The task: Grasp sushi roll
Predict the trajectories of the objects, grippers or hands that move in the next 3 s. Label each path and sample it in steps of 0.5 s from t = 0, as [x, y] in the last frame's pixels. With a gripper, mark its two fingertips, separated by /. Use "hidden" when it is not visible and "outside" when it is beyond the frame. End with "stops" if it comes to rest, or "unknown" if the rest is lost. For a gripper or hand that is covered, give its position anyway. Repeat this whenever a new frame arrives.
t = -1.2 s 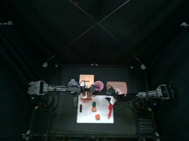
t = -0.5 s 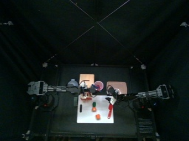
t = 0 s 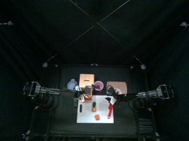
robot's left gripper: [85, 92]/[87, 98] [77, 93]/[81, 98] [73, 95]/[78, 99] [73, 94]/[78, 98] [72, 98]/[77, 101] [73, 101]/[79, 102] [74, 99]/[80, 100]

